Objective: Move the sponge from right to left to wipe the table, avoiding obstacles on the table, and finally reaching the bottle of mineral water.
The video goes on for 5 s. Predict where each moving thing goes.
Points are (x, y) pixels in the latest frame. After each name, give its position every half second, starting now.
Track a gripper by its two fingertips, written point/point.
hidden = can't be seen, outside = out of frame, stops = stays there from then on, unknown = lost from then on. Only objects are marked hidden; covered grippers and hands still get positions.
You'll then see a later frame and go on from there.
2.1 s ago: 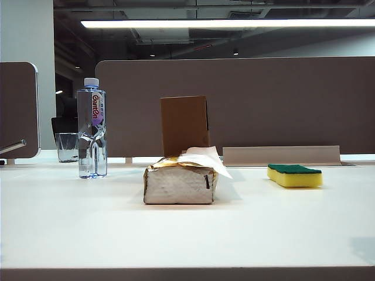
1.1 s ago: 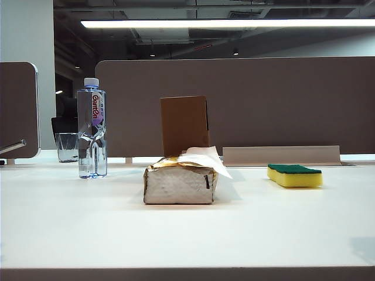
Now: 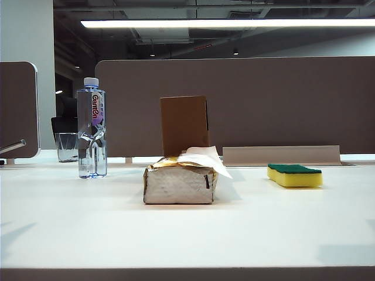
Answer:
robot's right gripper: outside outside outside (358, 13)/outside (315, 98)/(356, 118) (294, 137)/(330, 154) (278, 156)/(313, 171) (282, 168)/(311, 180) (283, 171)/(308, 180) (294, 179)/(294, 179) (295, 181)/(297, 181)

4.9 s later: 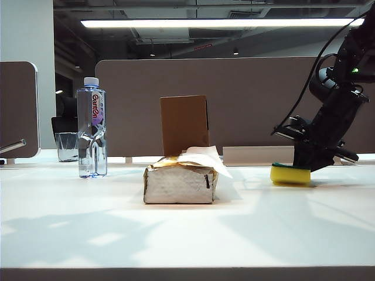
yellow and green sponge: (291, 174) (296, 175) (302, 177) (313, 180) (340, 190) (362, 199) (370, 208) (373, 206) (371, 205) (357, 209) (328, 212)
robot's right gripper: (295, 180)/(296, 180) (297, 182)/(298, 182) (305, 180)/(306, 181) (313, 187)/(315, 187) (339, 196)/(340, 197) (370, 207)/(372, 208) outside outside outside (359, 217)/(361, 217) (321, 218)/(323, 219)

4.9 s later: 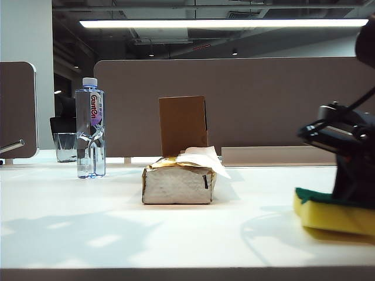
yellow and green sponge: (335, 212) (293, 214) (256, 212) (198, 211) (176, 211) (167, 213) (159, 216) stops
robot's right gripper: (327, 218)/(329, 219) (281, 219)/(282, 220) (246, 216)/(248, 216) (198, 216)/(199, 217) (173, 215)/(175, 216) (172, 214)/(177, 216) (160, 201)/(192, 215) (164, 170)/(206, 191) (233, 97)/(269, 114) (317, 61)/(354, 71) outside

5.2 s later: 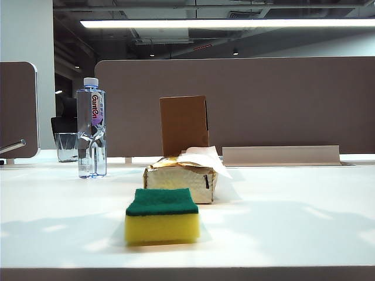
robot's left gripper: outside outside outside outside (40, 110)/(58, 61) (67, 160)/(101, 111) (117, 187)/(151, 136) (126, 215)/(164, 171) (139, 222)/(177, 180) (141, 221)/(180, 179) (140, 222)/(171, 191)

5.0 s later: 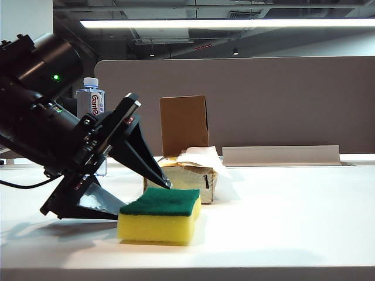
yellow and green sponge: (159, 215) (160, 214) (163, 209) (157, 211) (147, 210) (127, 210) (63, 210) (23, 208) (8, 207) (9, 207) (15, 202)
robot's left gripper: (140, 222)/(171, 191) (152, 222)/(163, 211) (162, 207)/(162, 206) (152, 216)/(153, 215) (139, 225)/(139, 225) (127, 228)/(128, 228) (53, 228)/(54, 227) outside outside outside outside

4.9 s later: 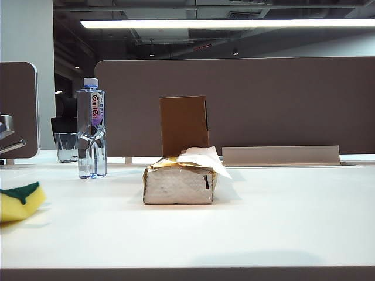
yellow and green sponge: (12, 204) (32, 194) (53, 185) (69, 179) (74, 177) (77, 177) (76, 177) stops
robot's left gripper: outside (21, 210)/(22, 210) (48, 198)/(49, 198) (64, 187)/(65, 187) (64, 187)/(67, 186) (55, 186)/(73, 181) (46, 185)/(72, 178) (42, 178)/(68, 171) (50, 132)/(75, 125) (42, 41)/(67, 33) outside

